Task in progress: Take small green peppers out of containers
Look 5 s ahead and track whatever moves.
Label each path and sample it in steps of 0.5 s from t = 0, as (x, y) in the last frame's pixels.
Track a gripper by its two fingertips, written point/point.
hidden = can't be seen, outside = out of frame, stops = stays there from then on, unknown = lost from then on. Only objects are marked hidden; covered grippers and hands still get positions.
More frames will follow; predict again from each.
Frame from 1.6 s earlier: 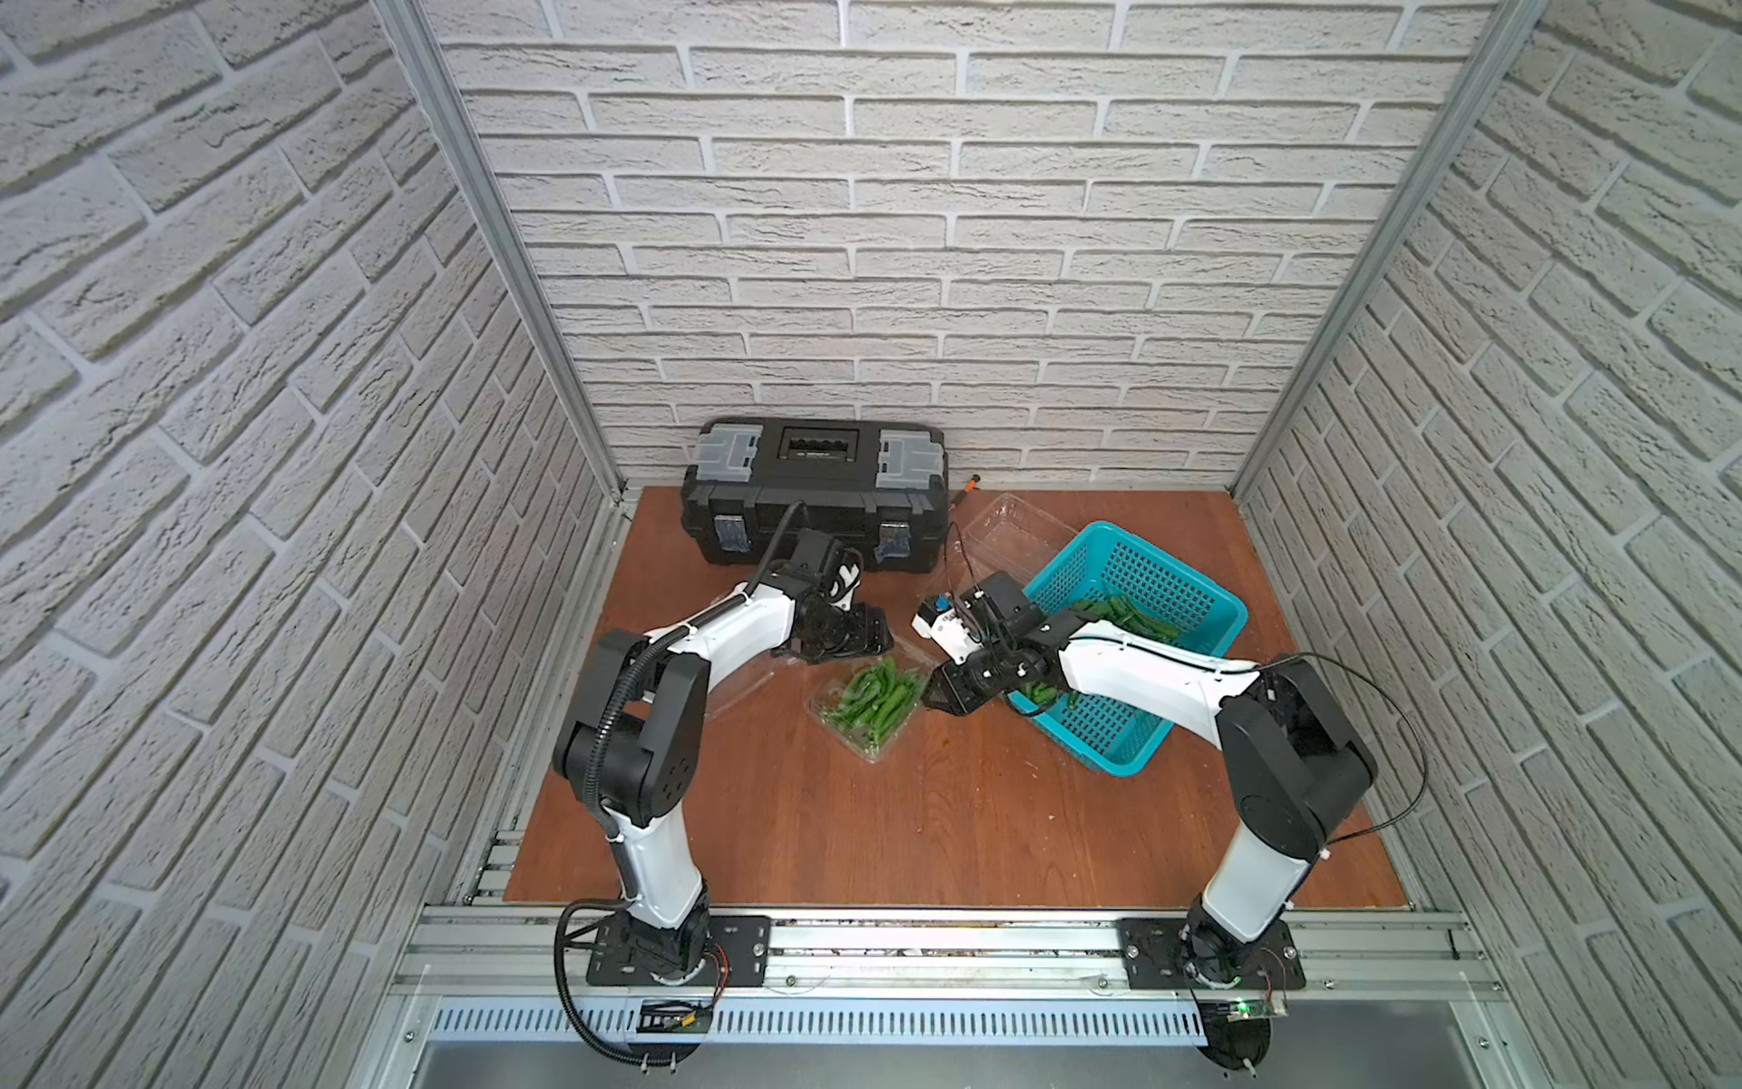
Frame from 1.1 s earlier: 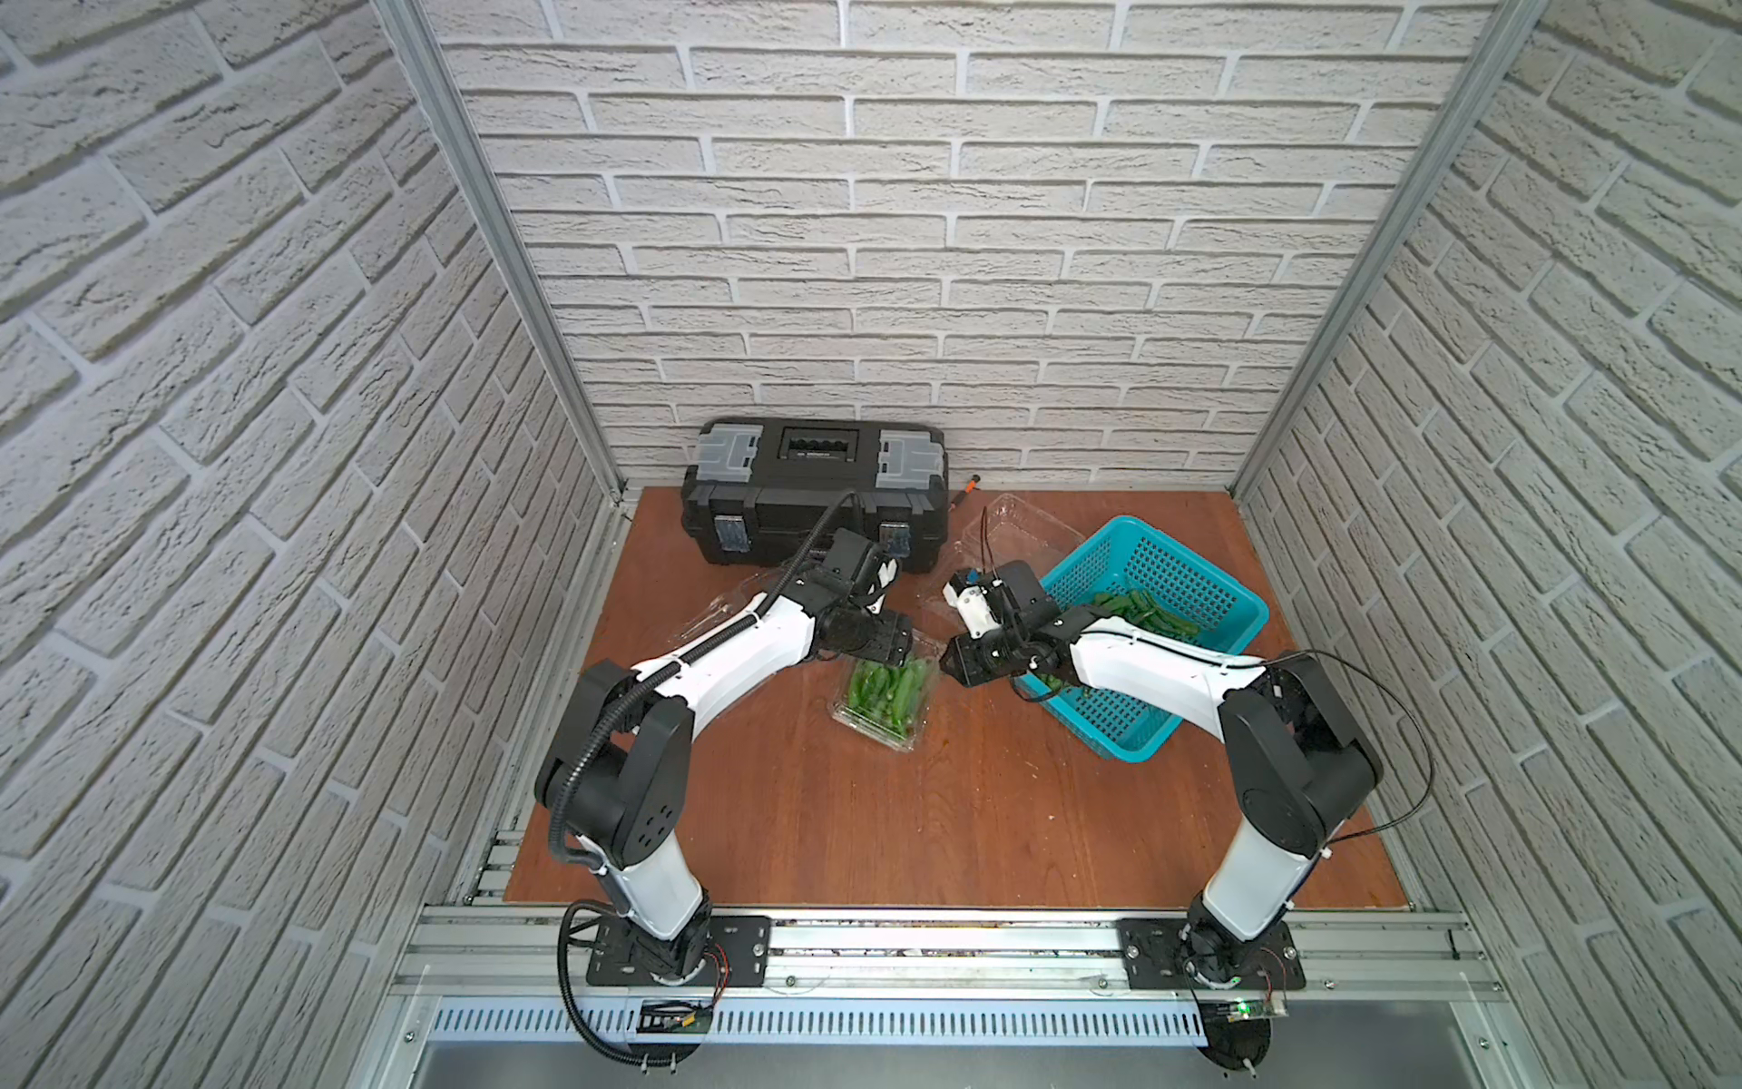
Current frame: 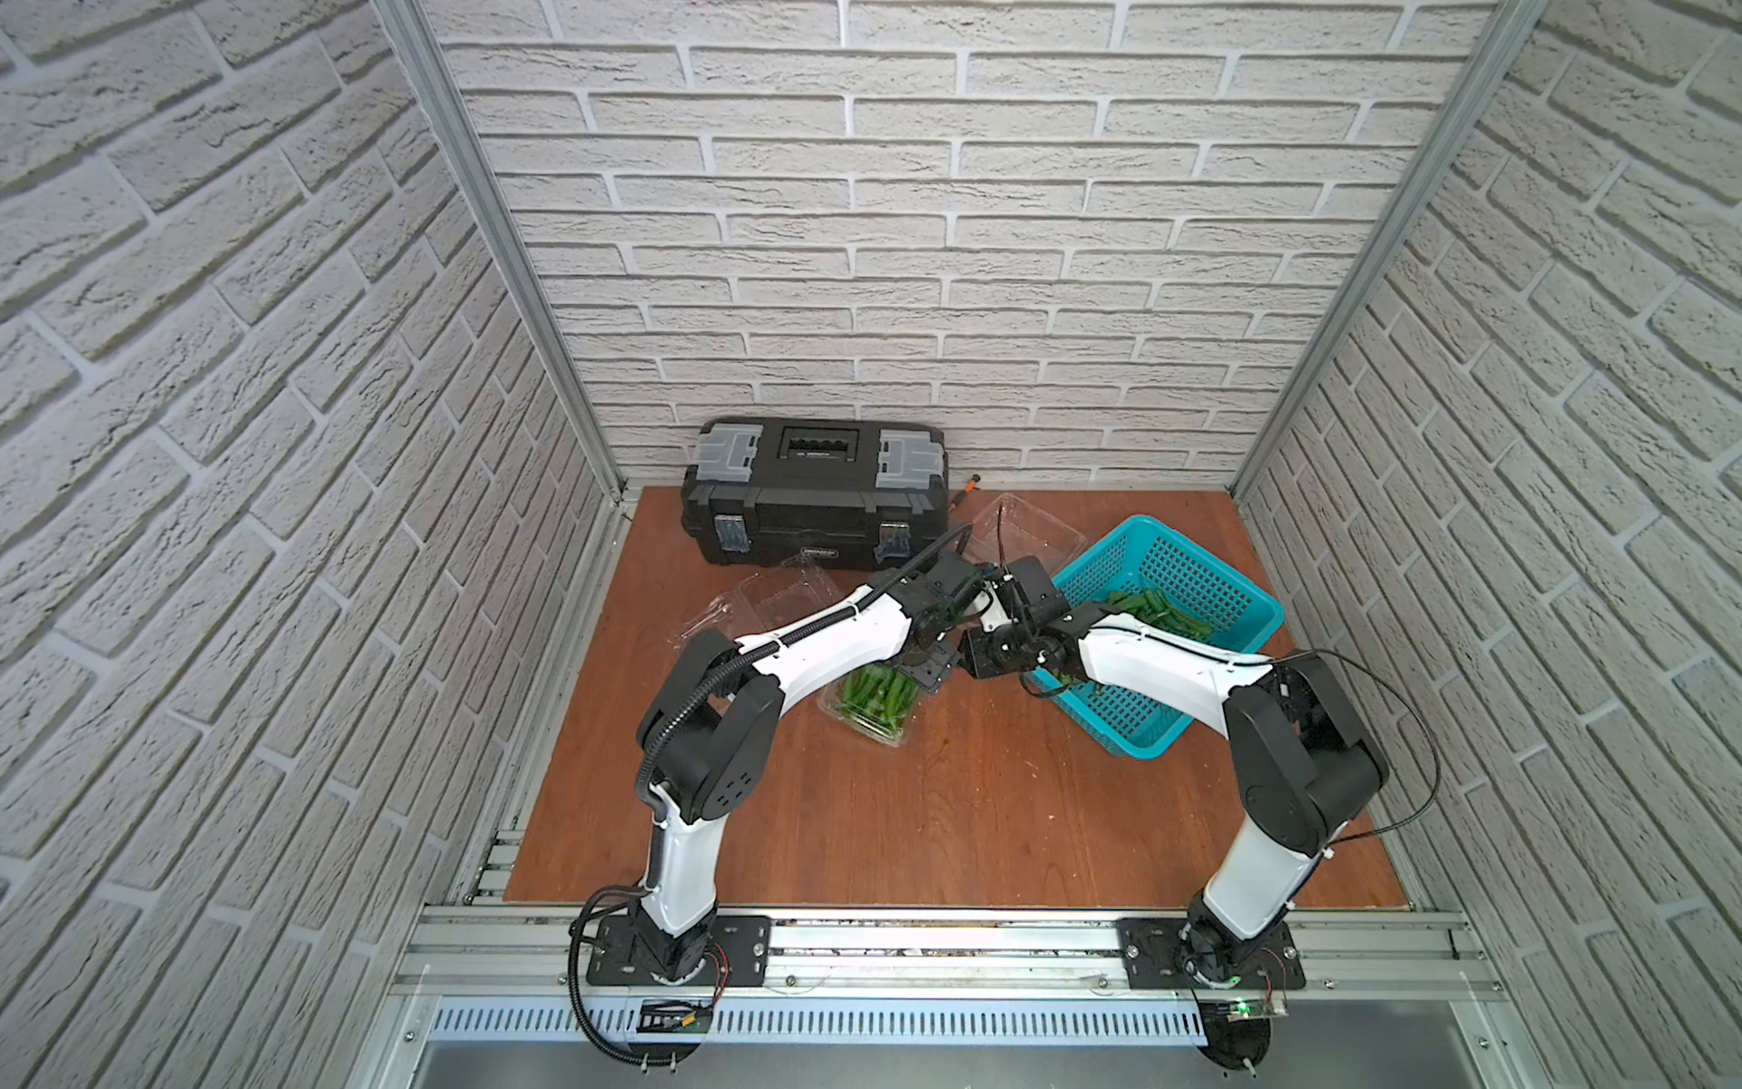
clear plastic clamshell container: (874, 697) (870, 694) (866, 692) (868, 688) (876, 686) (878, 686) (879, 685) (888, 674) (886, 663) stops
small green pepper: (885, 697) (880, 694) (875, 692) (877, 688) (887, 686) (889, 686) (890, 685) (906, 677) (924, 670) stops
small green pepper: (876, 689) (873, 686) (869, 684) (870, 681) (879, 681) (881, 681) (880, 681) (895, 674) (913, 667) stops
small green pepper: (871, 681) (867, 678) (864, 676) (864, 675) (870, 675) (873, 675) (872, 675) (887, 666) (905, 656) stops
small green pepper: (896, 697) (891, 697) (886, 697) (887, 692) (895, 689) (897, 689) (899, 688) (915, 681) (934, 675) stops
small green pepper: (855, 689) (851, 686) (847, 684) (849, 682) (857, 683) (859, 683) (860, 685) (874, 682) (892, 677) stops
small green pepper: (876, 716) (871, 714) (867, 711) (868, 707) (876, 705) (879, 705) (882, 705) (897, 703) (916, 700) stops
left gripper: (947, 678)/(928, 692) (942, 678)/(924, 690) (937, 678)/(921, 689) (934, 673)/(918, 684) (932, 667)/(916, 678) (930, 663)/(914, 675) (922, 654)/(905, 668) (896, 629)/(882, 652) (847, 601)/(836, 632) (830, 597)/(817, 631) (864, 599)/(846, 634)
right gripper: (961, 659)/(972, 675) (958, 659)/(971, 675) (956, 659)/(969, 675) (946, 661)/(959, 678) (935, 665)/(949, 682) (930, 663)/(944, 679) (927, 652)/(940, 670) (935, 644)/(947, 664) (943, 637)/(954, 658) (938, 645)/(951, 665) (926, 663)/(942, 682)

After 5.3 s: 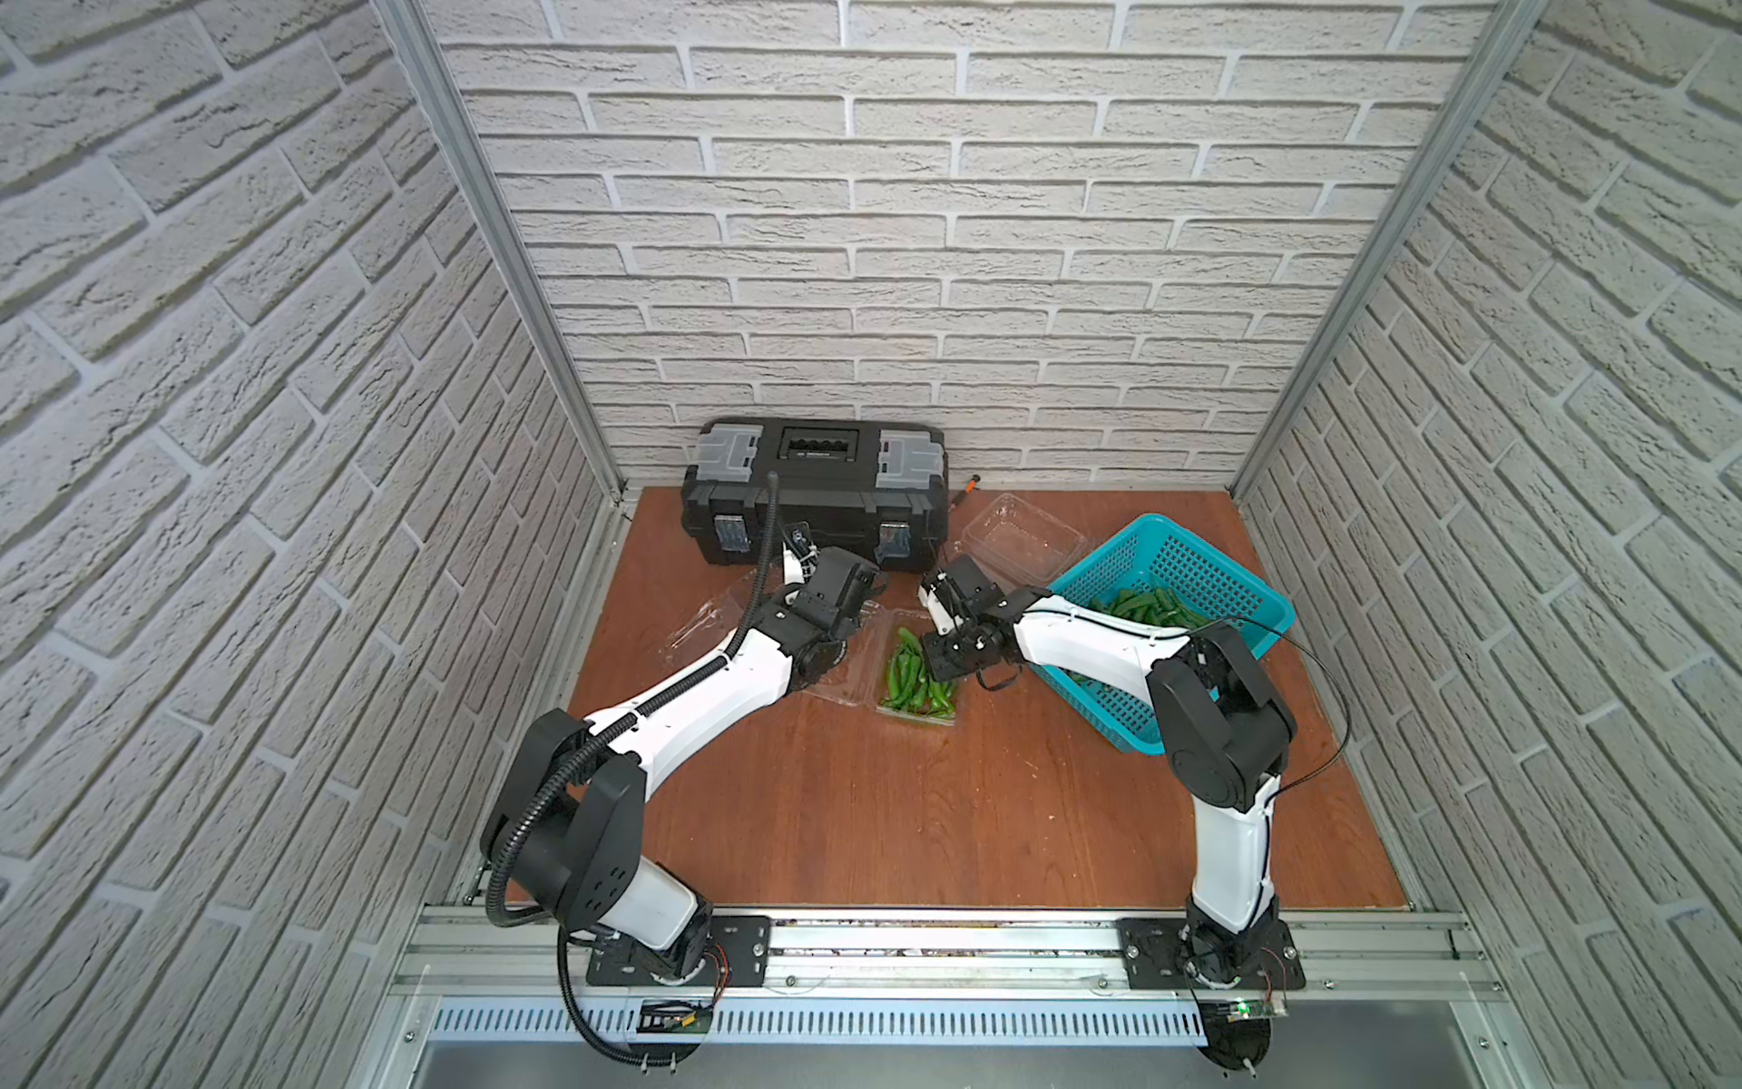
clear plastic clamshell container: (874, 664) (876, 668) (890, 697) (895, 701) (896, 700) (896, 700) (893, 700) (882, 704) stops
small green pepper: (928, 672) (929, 673) (935, 675) (958, 619) (1041, 623) (1089, 648) stops
small green pepper: (917, 670) (918, 670) (922, 674) (924, 673) (925, 674) (927, 680) (927, 686) (921, 688) (937, 673) (1036, 593) (1081, 637)
left gripper: (874, 599)/(855, 634) (880, 595)/(861, 631) (886, 589)/(865, 627) (898, 595)/(882, 628) (933, 630)/(913, 652) (951, 668)/(927, 679) (948, 691)/(923, 694) (936, 689)/(914, 692) (948, 676)/(927, 681) (1034, 614)/(1014, 629) (1033, 629)/(1011, 650)
right gripper: (923, 662)/(939, 681) (923, 662)/(939, 681) (925, 666)/(941, 683) (951, 627)/(965, 647) (1039, 617)/(1057, 639) (1089, 633)/(1112, 656) (1088, 645)/(1113, 670) (1086, 645)/(1111, 670) (1091, 635)/(1116, 660) (1146, 623)/(1170, 650) (1101, 631)/(1123, 657)

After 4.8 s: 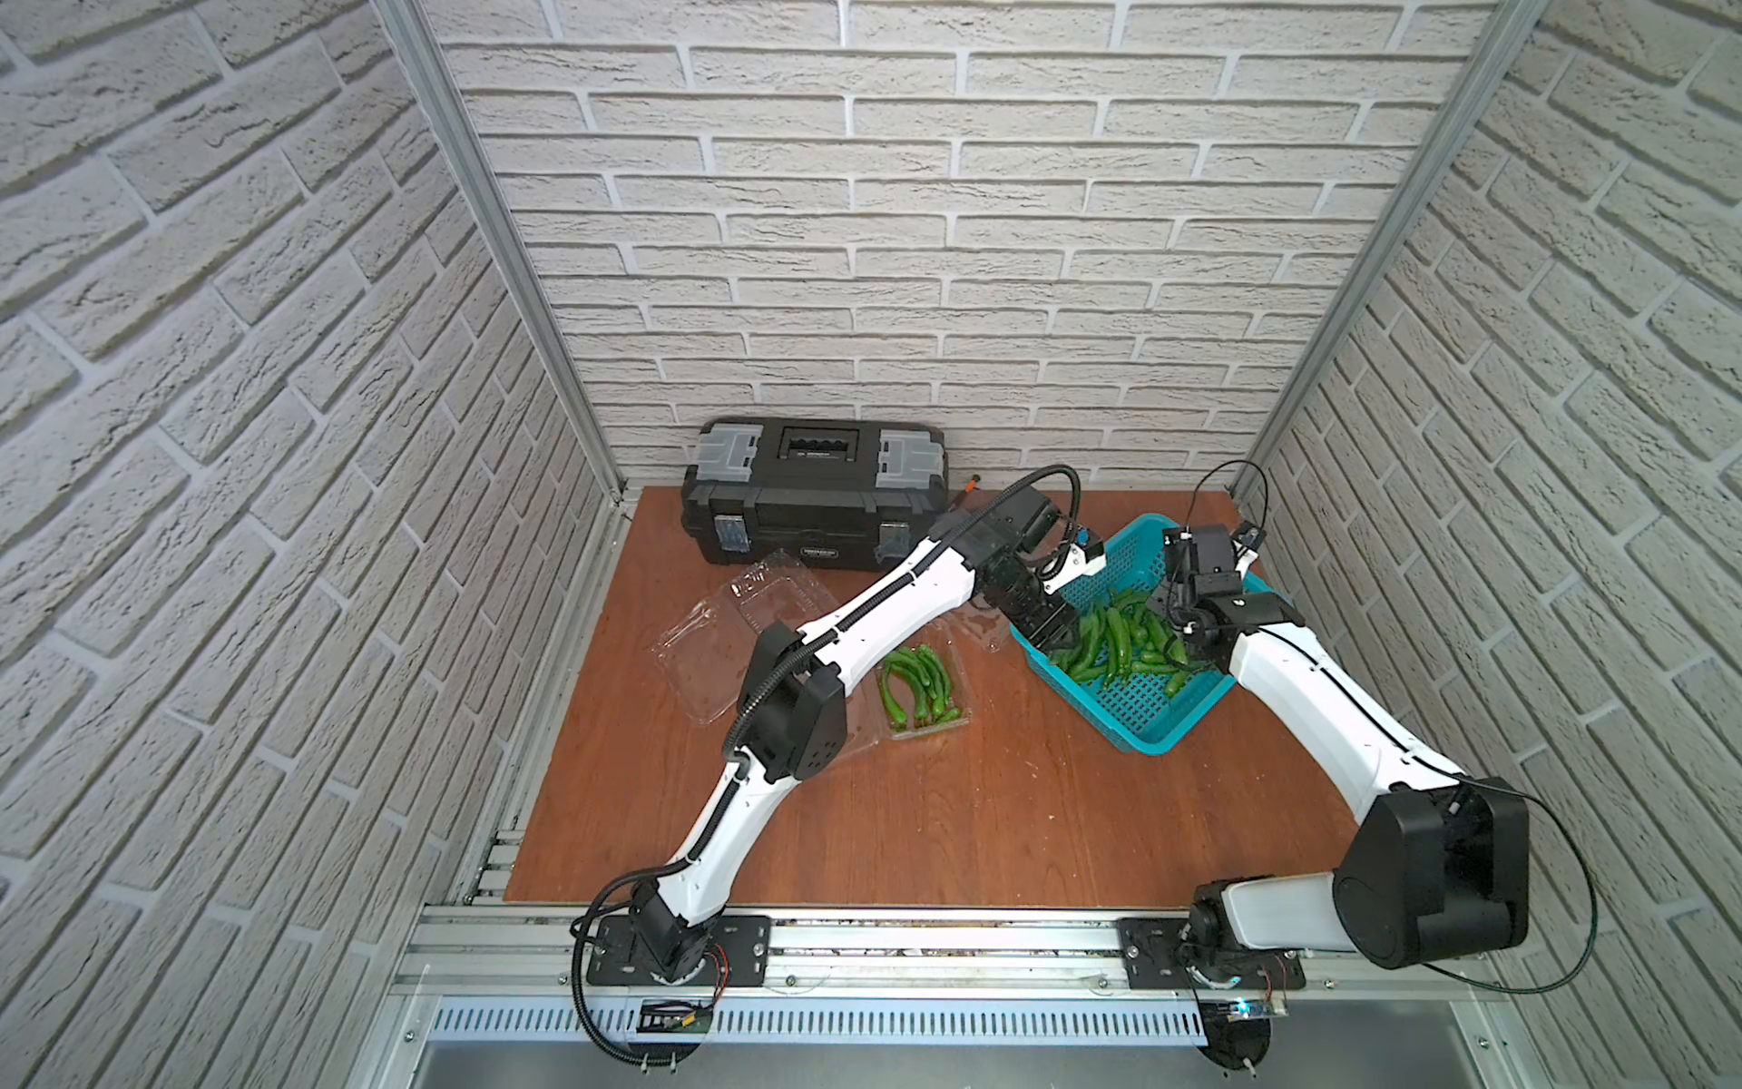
small green pepper: (901, 664) (901, 664) (902, 667) (902, 670) (899, 670) (896, 670) (898, 668) (910, 629) (956, 575) (1069, 611) (1100, 656)
left gripper: (1078, 632)/(1053, 651) (965, 626)/(948, 649) (912, 638)/(897, 660) (894, 642)/(884, 667) (861, 628)/(860, 660) (850, 622)/(853, 657) (849, 621)/(852, 654) (852, 618)/(856, 651) (858, 615)/(863, 649) (913, 640)/(901, 667) (935, 672)/(913, 688)
right gripper: (1165, 626)/(1189, 653) (1005, 639)/(1024, 663) (925, 657)/(941, 677) (911, 666)/(929, 685) (900, 668)/(917, 685) (896, 668)/(912, 684) (898, 671)/(914, 688) (916, 644)/(930, 663) (960, 603)/(972, 625) (1062, 608)/(1080, 631) (1093, 626)/(1114, 651)

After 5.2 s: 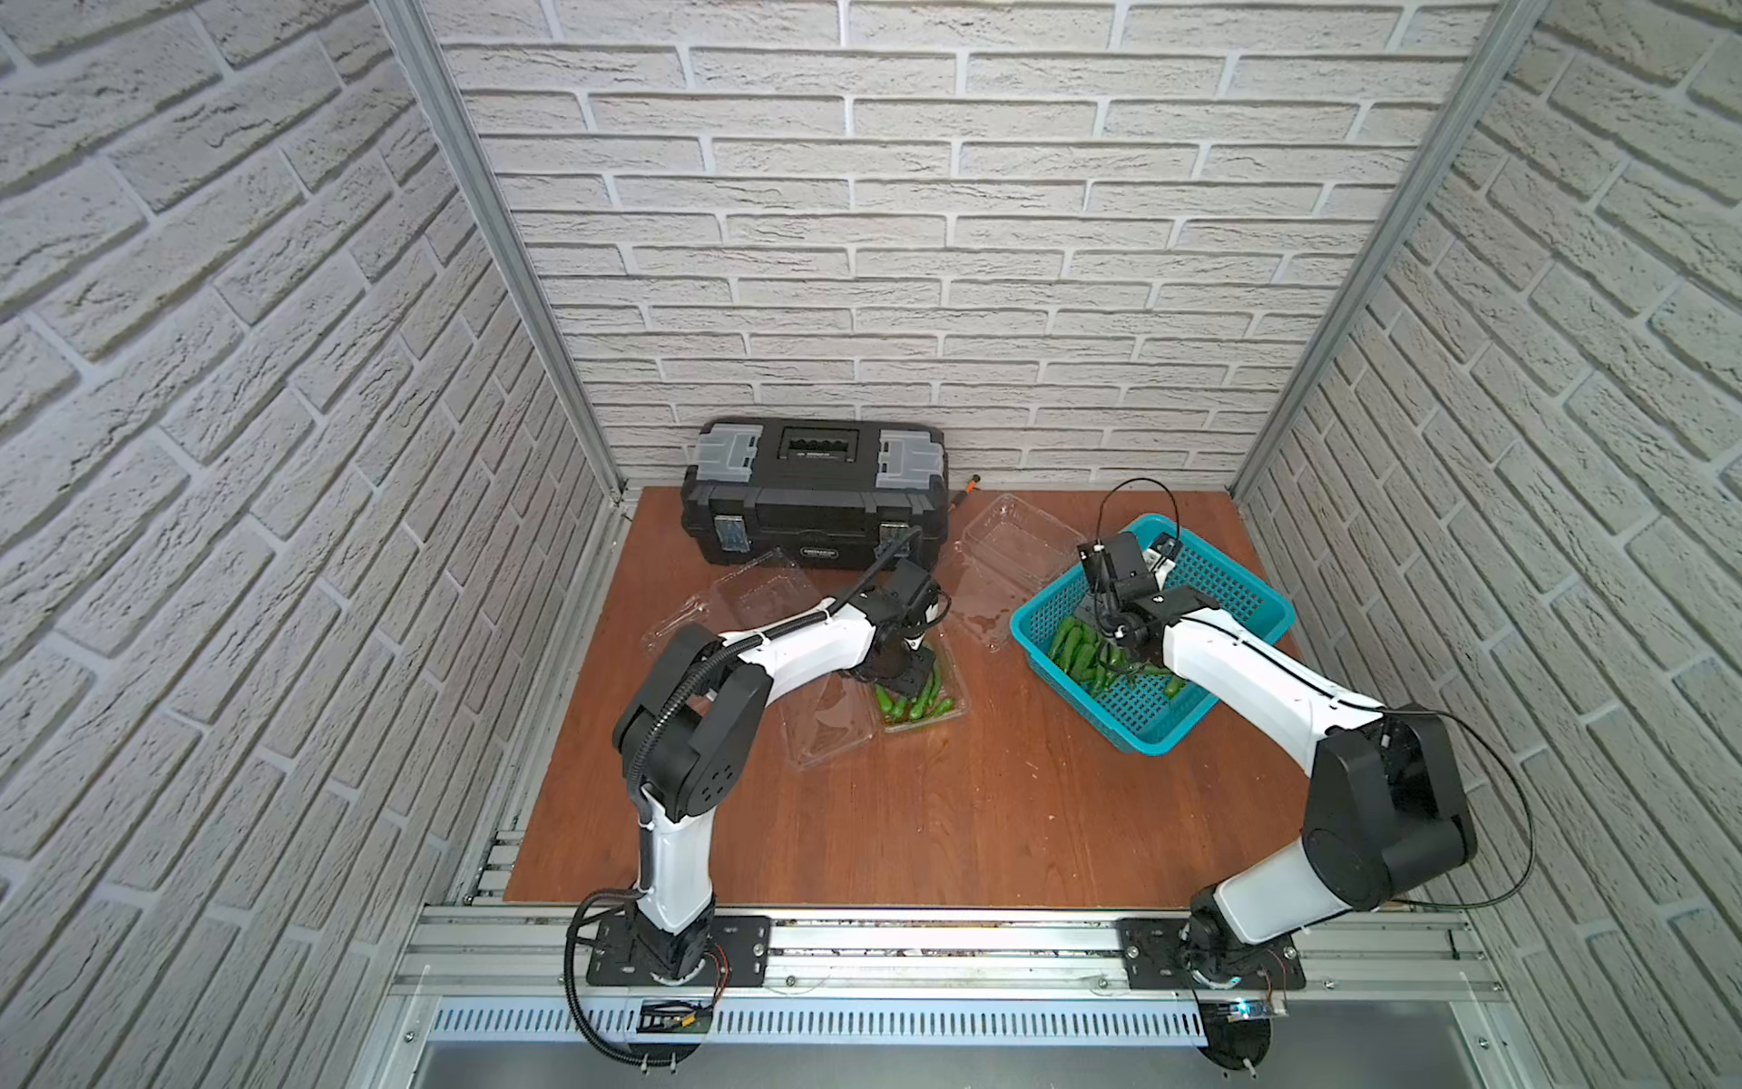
teal plastic basket: (1154, 632) (1154, 632) (1154, 632) (1146, 632) (1112, 634) stops
small green pepper: (1089, 651) (1089, 651) (1089, 651) (1081, 652) (1050, 658) stops
small green pepper: (1070, 645) (1070, 645) (1070, 645) (1062, 646) (1031, 652) stops
small green pepper: (1100, 656) (1100, 656) (1100, 656) (1092, 657) (1061, 663) stops
small green pepper: (925, 686) (920, 692) (922, 681) (947, 646) (979, 603) (1033, 604) (1037, 637) hidden hidden hidden hidden
left gripper: (928, 683)/(906, 694) (926, 687)/(906, 694) (927, 669)/(910, 676) (943, 623)/(927, 638) (973, 587)/(956, 604) (999, 568)/(983, 590) (898, 559)/(894, 589) (830, 577)/(830, 607) (830, 577)/(830, 607) (893, 585)/(887, 613) (905, 619)/(889, 639)
right gripper: (1092, 626)/(1113, 651) (1092, 626)/(1113, 651) (1087, 625)/(1110, 647) (1060, 619)/(1082, 643) (1004, 616)/(1018, 638) (1045, 591)/(1062, 613) (947, 621)/(964, 644) (890, 662)/(909, 681) (887, 672)/(904, 689) (917, 632)/(931, 653) (983, 630)/(1001, 653)

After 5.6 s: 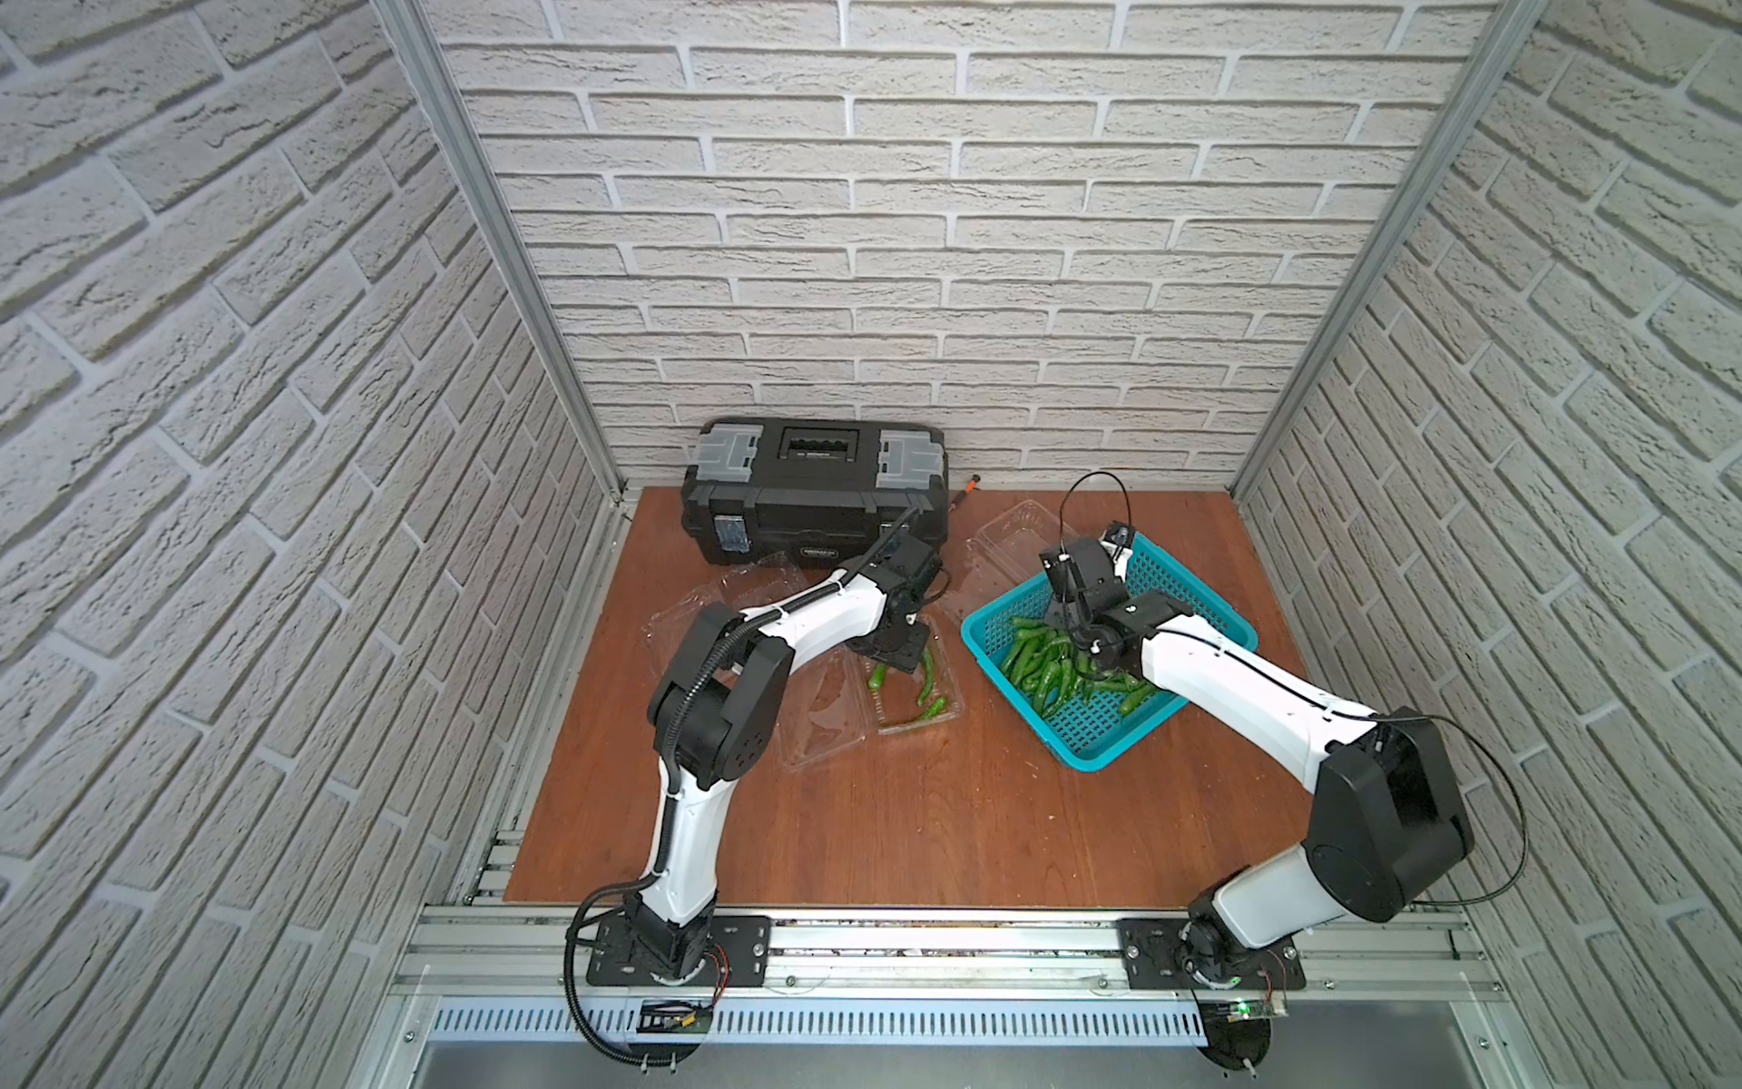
small green pepper: (879, 672) (889, 671) (910, 650) (1033, 638) (1034, 648) (1034, 648) (1034, 648) hidden hidden hidden hidden
left gripper: (920, 659)/(890, 670) (916, 662)/(895, 669) (937, 637)/(920, 649) (1037, 618)/(1015, 634) (956, 605)/(941, 627) (849, 582)/(844, 610) (827, 577)/(825, 607) stops
right gripper: (1062, 629)/(1086, 653) (1062, 628)/(1086, 652) (1064, 622)/(1088, 646) (1102, 621)/(1126, 647) (1020, 645)/(1044, 668) (914, 675)/(936, 692) (895, 684)/(914, 700) (886, 688)/(905, 701) stops

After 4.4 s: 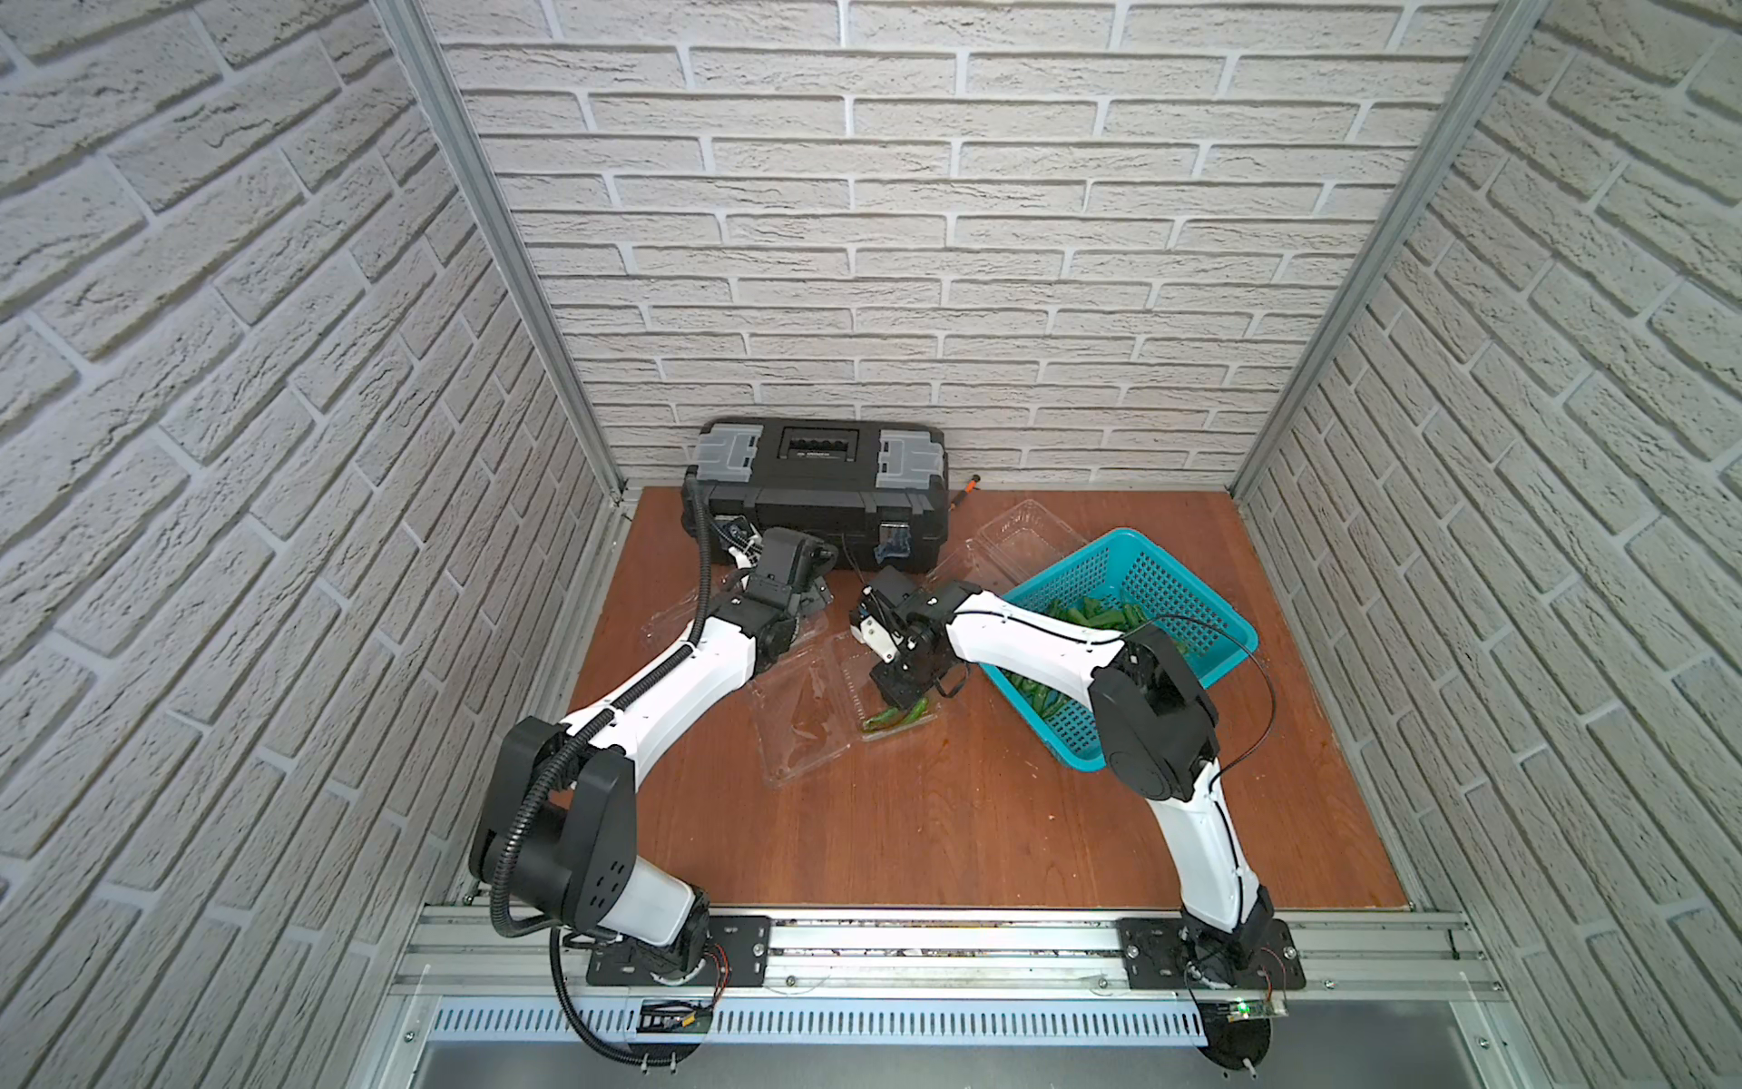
left gripper: (827, 577)/(825, 607) (827, 577)/(825, 607) (827, 577)/(825, 607) (827, 577)/(825, 607) (827, 577)/(825, 607) (846, 590)/(840, 619) (877, 611)/(867, 638) (908, 633)/(893, 658) (945, 685)/(923, 704) stops
right gripper: (879, 692)/(898, 708) (874, 689)/(893, 708) (879, 694)/(898, 711) (874, 694)/(893, 711) (870, 686)/(887, 703) (893, 664)/(909, 682) (935, 632)/(950, 651) (977, 600)/(991, 621) (1062, 604)/(1086, 632) stops

